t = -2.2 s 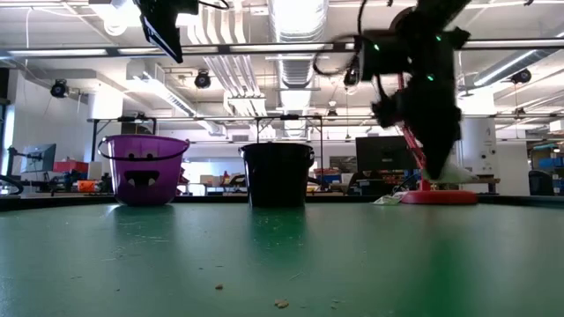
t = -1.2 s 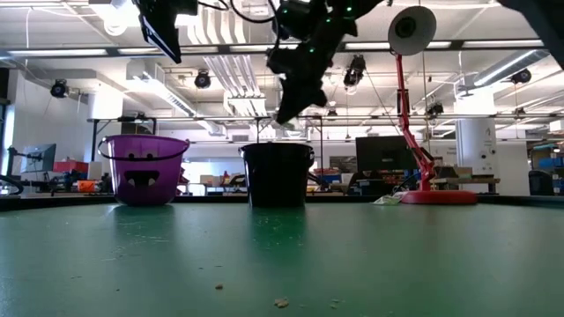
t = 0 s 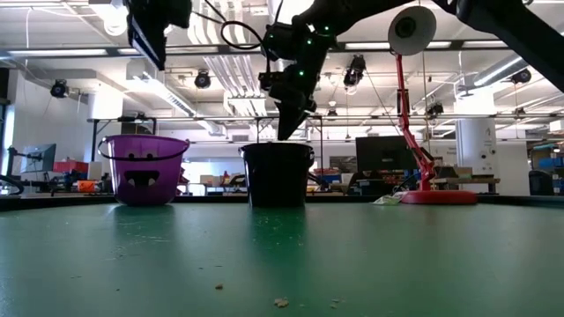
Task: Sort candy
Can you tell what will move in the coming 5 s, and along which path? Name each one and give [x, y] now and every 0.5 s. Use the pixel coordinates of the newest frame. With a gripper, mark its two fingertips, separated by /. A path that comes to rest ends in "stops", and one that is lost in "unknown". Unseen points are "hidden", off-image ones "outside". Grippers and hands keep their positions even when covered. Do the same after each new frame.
robot's left gripper: [163, 68]/[164, 61] [113, 104]/[113, 94] [63, 103]/[57, 90] outside outside outside outside outside outside outside outside
robot's right gripper: [281, 137]/[284, 137] [287, 134]/[290, 134] [304, 104]/[309, 105] [315, 77]/[321, 80] [333, 81]/[338, 84] [340, 83]/[342, 85] [353, 81]/[355, 83] stops

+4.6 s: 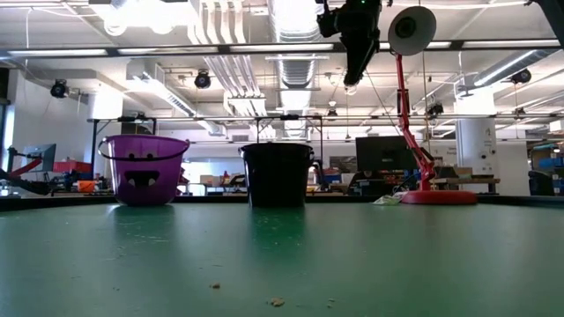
teal wrapped candy: hidden hidden hidden [124, 54] [180, 59] [210, 82] [238, 108] [265, 137] [272, 131] hidden hidden
robot's left gripper: outside outside outside [126, 60]/[126, 60] [181, 63]/[182, 63] [224, 78]/[225, 78] [246, 104]/[246, 104] [265, 138]/[265, 138] [267, 134]/[267, 134] [256, 131]/[257, 128] [244, 90]/[243, 85]
robot's right gripper: [352, 80]/[354, 83] [352, 80]/[353, 83] [360, 81]/[362, 83] [359, 77]/[362, 80] [358, 78]/[363, 80] [360, 81]/[366, 82] [362, 83]/[370, 82] [363, 83]/[370, 82] [363, 84]/[370, 83] [362, 82]/[369, 83] [377, 70]/[382, 72]

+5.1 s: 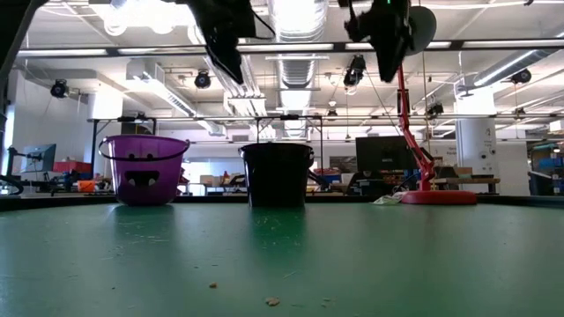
robot's left gripper: [241, 83]/[240, 79] [222, 55]/[221, 49] [213, 47]/[211, 41] [205, 48]/[204, 42] stops
robot's right gripper: [384, 80]/[387, 83] [394, 117]/[396, 117] [378, 133]/[378, 132] [386, 142]/[385, 142] [386, 150]/[386, 150] [380, 150]/[378, 151] [384, 172]/[378, 171] [388, 188]/[382, 184] [386, 198]/[382, 195] [387, 209]/[384, 205] [389, 207]/[389, 207]

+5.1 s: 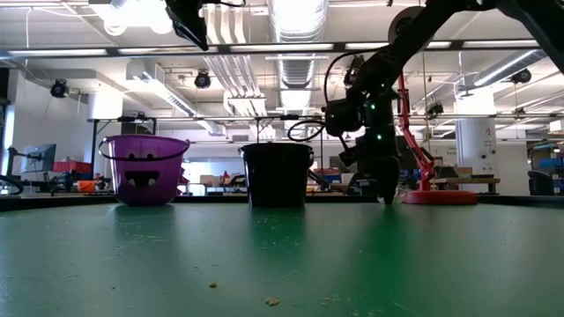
pale green wrapped candy: [390, 198] [356, 152] [317, 126] [287, 131] hidden hidden hidden hidden hidden hidden hidden
robot's left gripper: [205, 48]/[204, 42] [201, 49]/[200, 43] [202, 50]/[200, 44] [202, 51]/[200, 44] [201, 51]/[199, 44] [188, 41]/[186, 34] outside [180, 21]/[177, 13] [152, 14]/[148, 5] [130, 13]/[127, 4] [133, 38]/[131, 31]
robot's right gripper: [388, 204]/[388, 204] [360, 152]/[360, 152] [297, 111]/[297, 111] [273, 126]/[273, 126] [271, 123]/[276, 128] [294, 87]/[301, 96] outside/[342, 8] outside outside outside outside

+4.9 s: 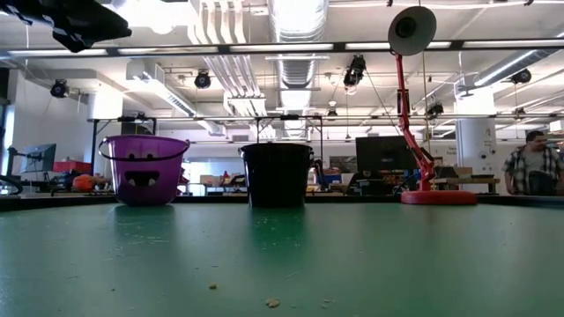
robot's left gripper: [133, 32]/[131, 24] [134, 45]/[132, 39] [135, 47]/[134, 39] [136, 51]/[135, 44] [142, 59]/[142, 52] [144, 61]/[143, 55] [156, 83]/[155, 77] [155, 90]/[155, 84] [152, 112]/[154, 106] [152, 118]/[155, 114] [151, 112]/[154, 107]
robot's right gripper: outside outside/[448, 6] [447, 40]/[438, 52] [448, 74]/[439, 81] [449, 82]/[440, 89] stops

